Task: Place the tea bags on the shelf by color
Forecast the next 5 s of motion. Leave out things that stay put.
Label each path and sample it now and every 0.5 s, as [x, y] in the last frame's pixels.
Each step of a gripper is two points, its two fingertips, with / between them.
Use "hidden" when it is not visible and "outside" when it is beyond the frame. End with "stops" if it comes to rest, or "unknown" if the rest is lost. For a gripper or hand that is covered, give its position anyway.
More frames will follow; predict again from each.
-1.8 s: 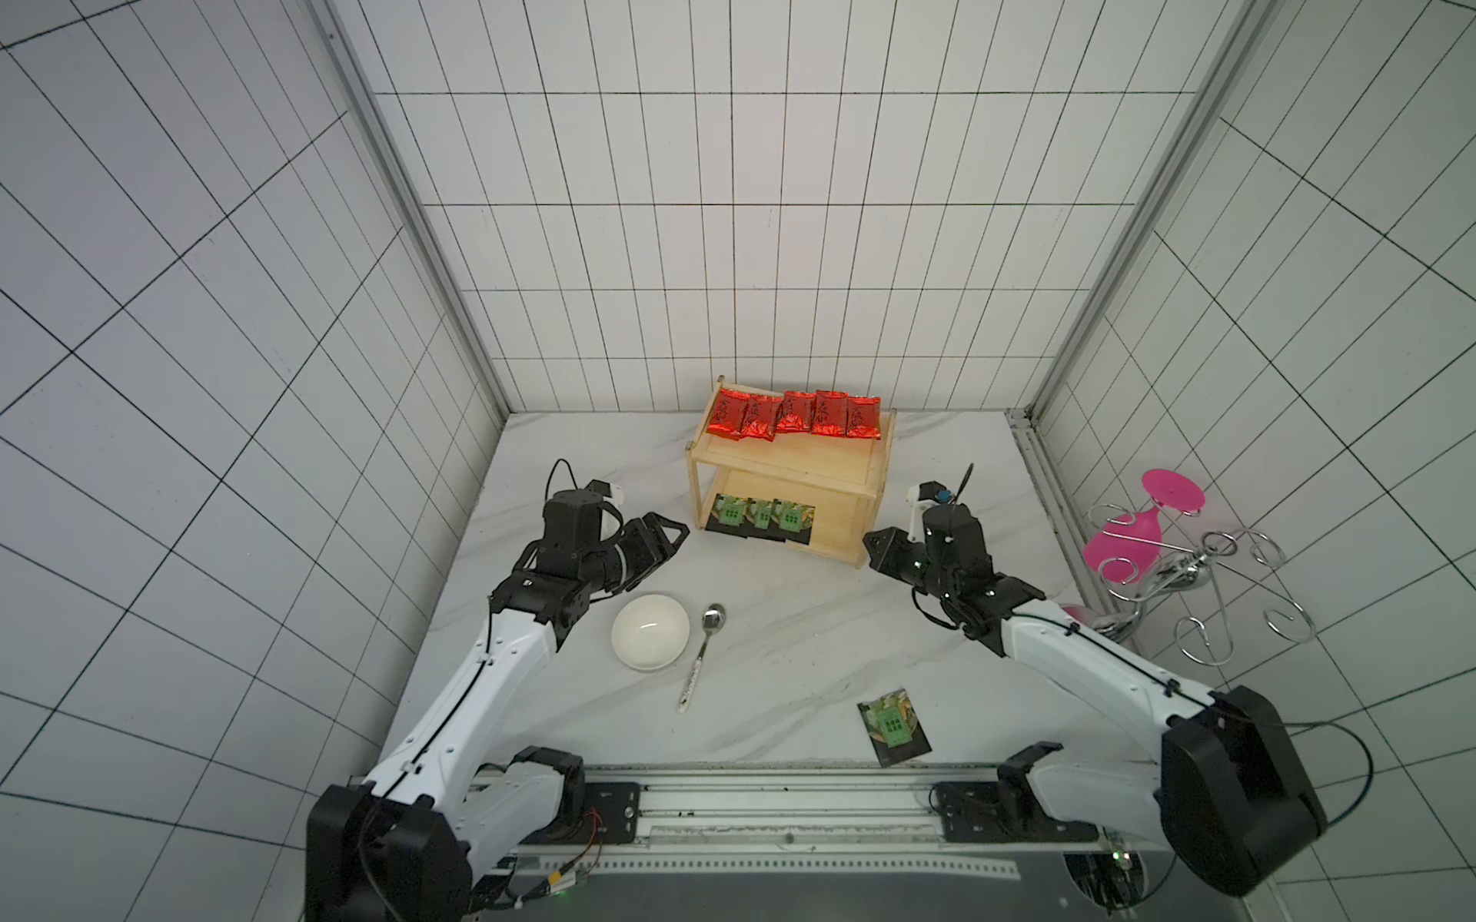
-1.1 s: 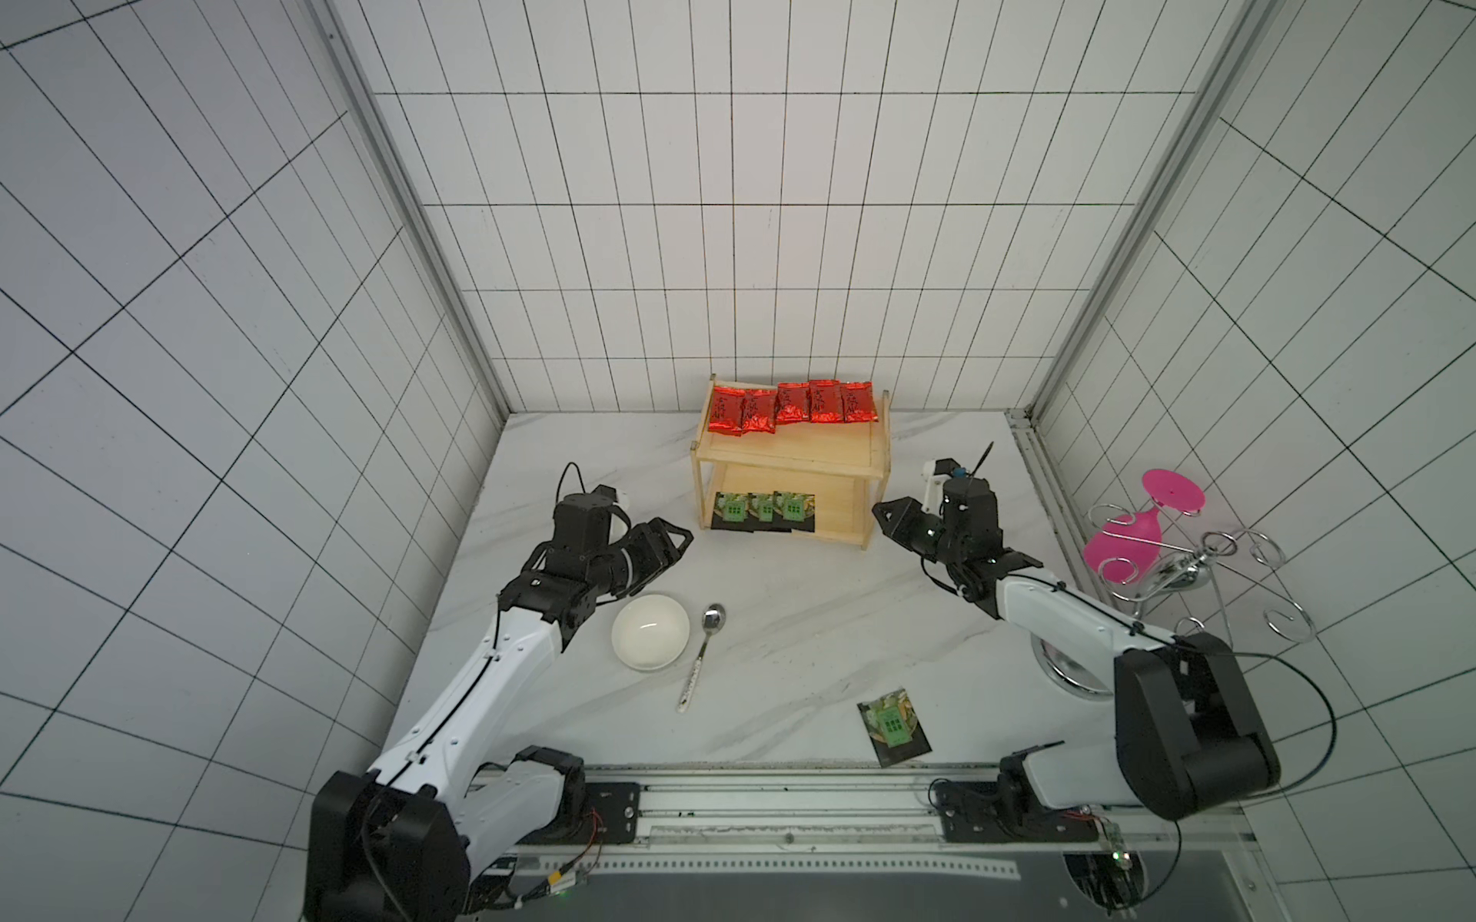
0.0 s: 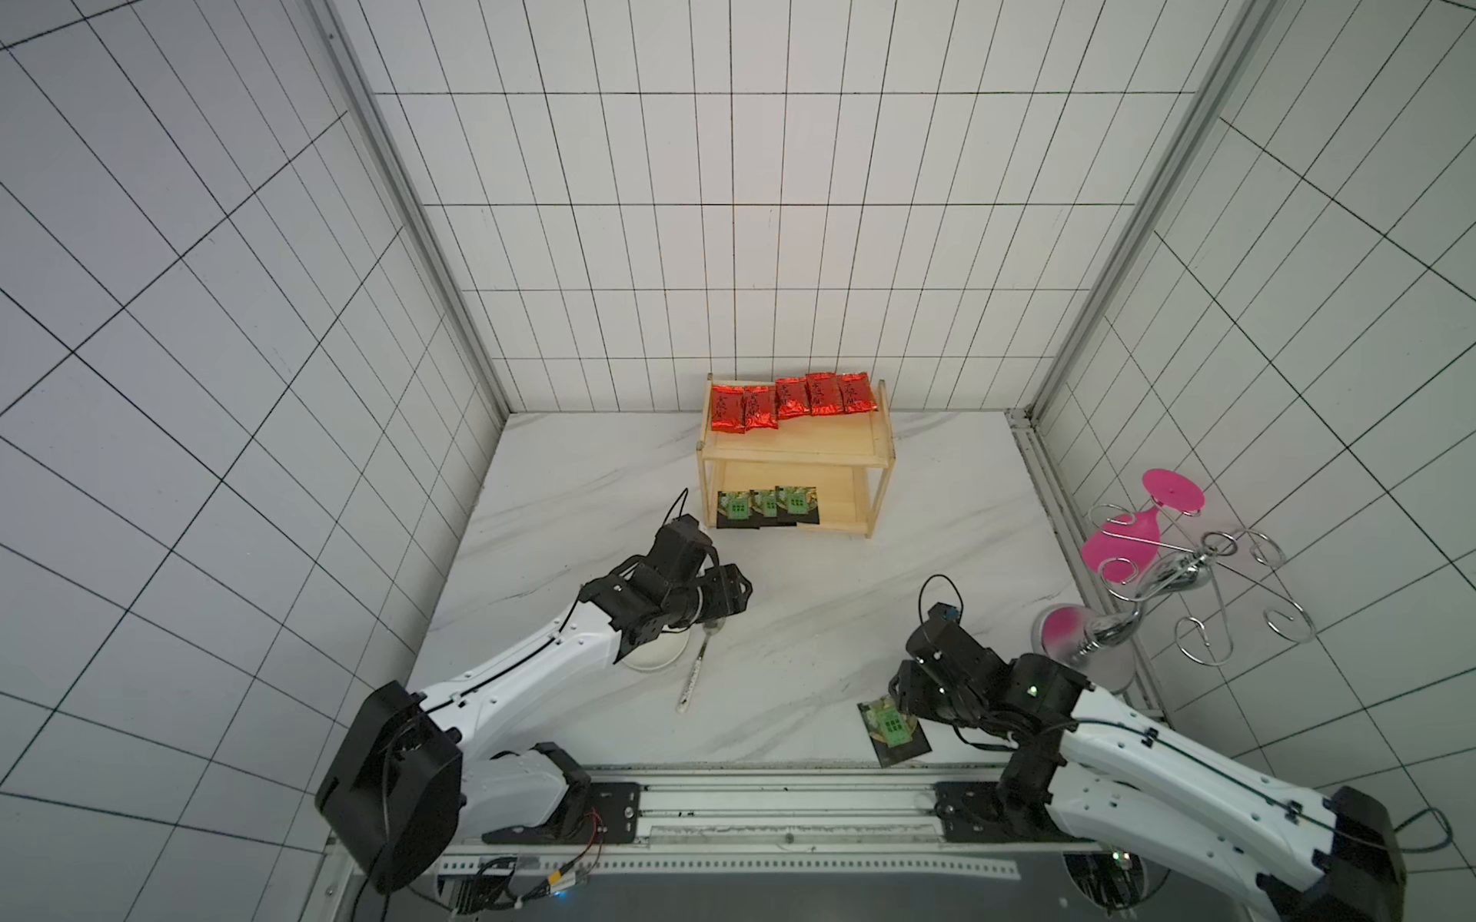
green tea bag: [893, 726] [876, 708] [828, 659] [823, 656] [821, 655] [821, 653] [821, 651] [821, 649] [821, 648] [818, 634] [820, 614]
robot's left gripper: [713, 599]/[750, 588] [709, 594]/[745, 582] [703, 598]/[739, 586] [756, 634]/[787, 632] [795, 663]/[823, 664] [788, 649]/[816, 646] [790, 644]/[818, 640] [803, 637]/[830, 636] [800, 643]/[824, 639] [783, 624]/[811, 614] [773, 608]/[796, 586]
robot's right gripper: [891, 689]/[919, 695] [857, 684]/[876, 690] [814, 637]/[828, 641] [824, 607]/[835, 611] [850, 635]/[861, 639] [848, 643]/[856, 648] [835, 641]/[841, 648] [838, 634]/[845, 641] [848, 645]/[861, 657] [833, 639]/[833, 639] [838, 608]/[838, 609]

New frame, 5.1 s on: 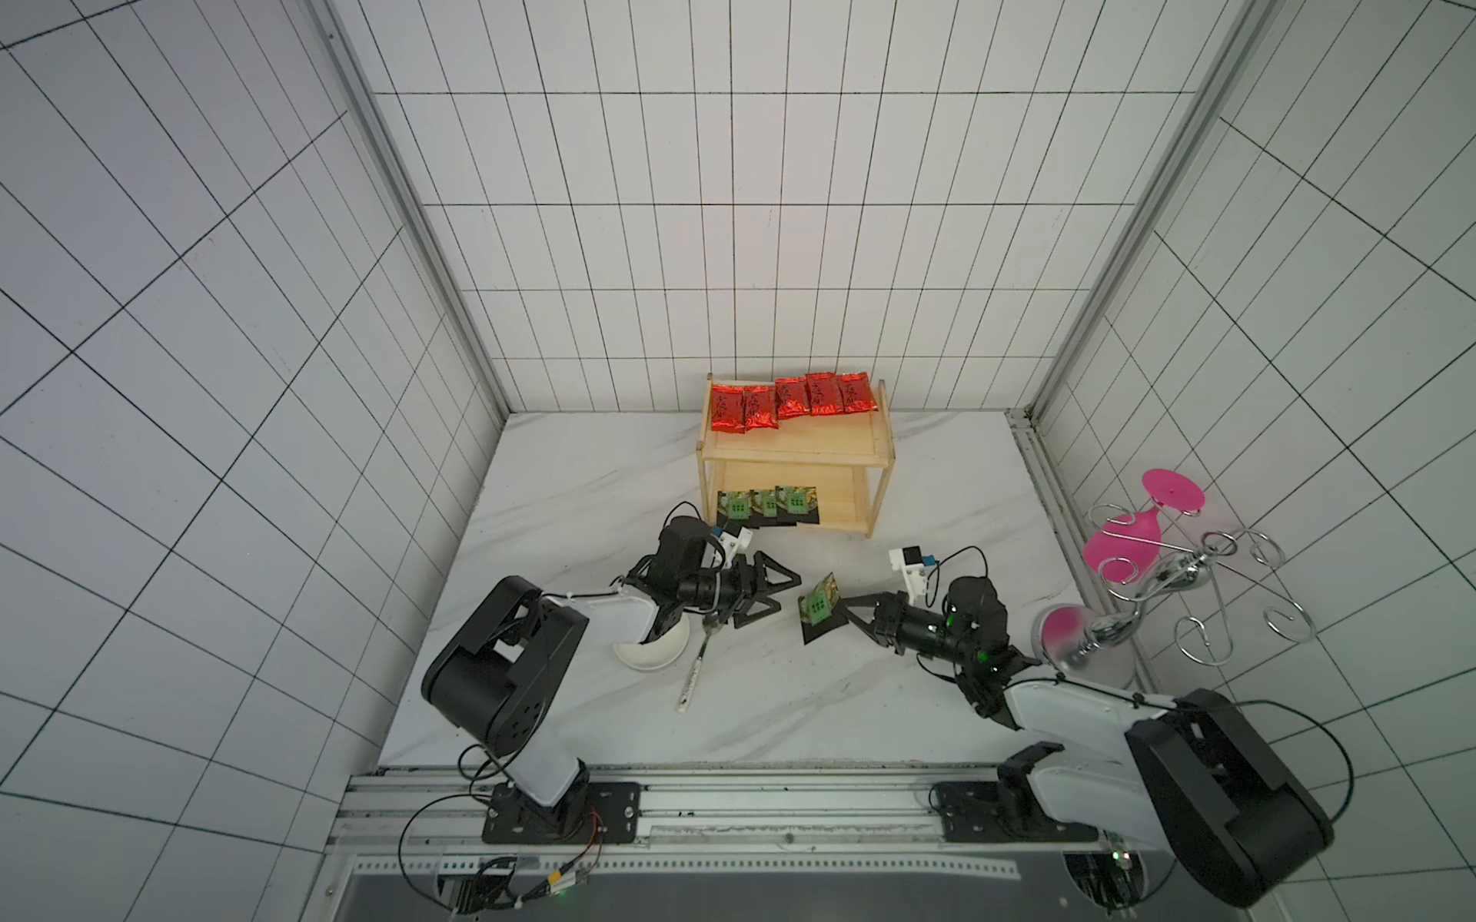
green tea bag: [821, 609] [809, 599] [782, 603] [786, 598] [792, 594] [805, 555] [807, 548] [810, 544] [817, 539] [826, 522] [833, 500]
robot's left gripper: [780, 606]/[800, 582] [773, 612]/[790, 587] [771, 604]/[780, 580] [760, 588]/[762, 583] [769, 577]/[769, 577] [782, 539]/[783, 539] [782, 533]/[782, 533] [784, 531]/[784, 531] [735, 523]/[742, 502] [688, 555]/[708, 534] [694, 565]/[714, 544]
robot's right gripper: [836, 605]/[836, 605] [821, 595]/[821, 595] [801, 602]/[801, 603] [804, 600]/[804, 601] [809, 593]/[814, 603] [819, 571]/[821, 591] [825, 559]/[825, 569] [817, 549]/[816, 553] [824, 550]/[824, 551] [841, 519]/[842, 520] [848, 503]/[848, 504]

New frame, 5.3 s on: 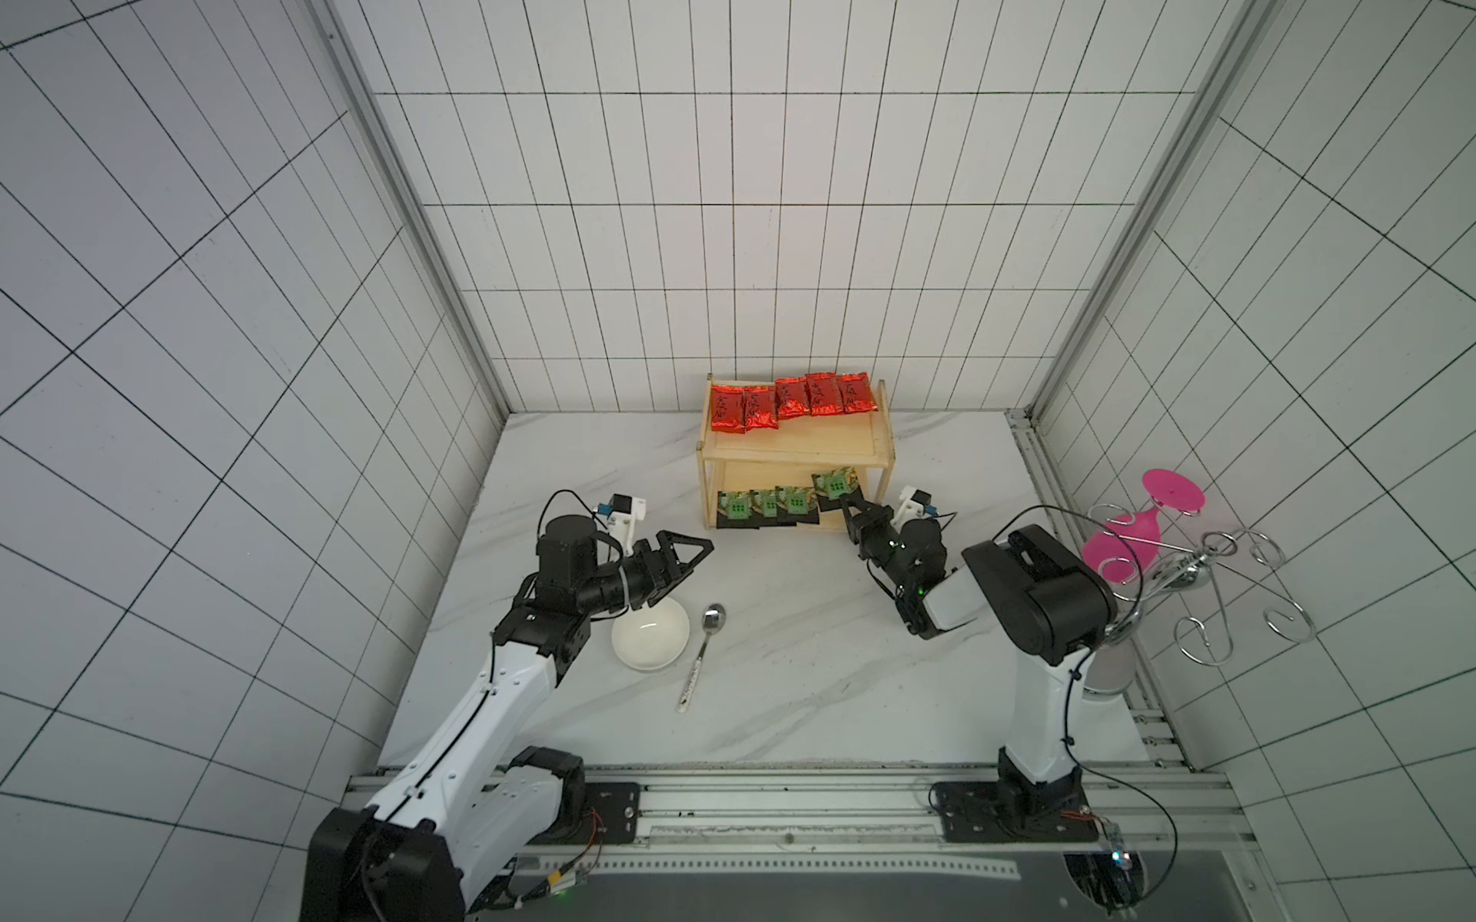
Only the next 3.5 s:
robot's left gripper: [691, 566]/[711, 545] [687, 565]/[707, 544] [685, 564]/[704, 542] [684, 562]/[702, 540] [676, 560]/[695, 537] [649, 549]/[688, 528] [548, 545]/[595, 530] [568, 530]/[614, 524]
robot's right gripper: [845, 495]/[845, 496] [842, 503]/[842, 504] [841, 495]/[841, 509] [844, 483]/[846, 505] [843, 497]/[849, 523] [824, 570]/[852, 577] [948, 549]/[1010, 555] [976, 536]/[1033, 547]

